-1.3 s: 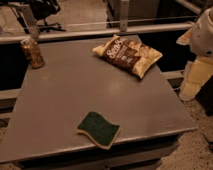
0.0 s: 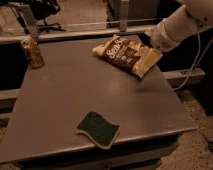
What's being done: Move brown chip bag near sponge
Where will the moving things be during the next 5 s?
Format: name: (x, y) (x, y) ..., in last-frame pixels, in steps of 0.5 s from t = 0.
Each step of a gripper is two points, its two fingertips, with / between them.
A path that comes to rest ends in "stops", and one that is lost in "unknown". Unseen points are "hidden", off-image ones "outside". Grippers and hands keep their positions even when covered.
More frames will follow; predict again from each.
brown chip bag: (128, 55) (128, 54) (128, 53) (126, 57) (124, 61) (118, 68) (102, 82) (91, 92) (85, 97) stops
robot gripper: (145, 33)/(134, 72) (137, 40)/(129, 68) (128, 47)/(124, 63) (127, 49)/(124, 61) (126, 52)/(124, 59) (122, 57)/(120, 62) (110, 68)/(109, 73) (101, 79)/(100, 85) (94, 87)/(95, 93) (105, 66)/(111, 91) (115, 45)/(128, 89)

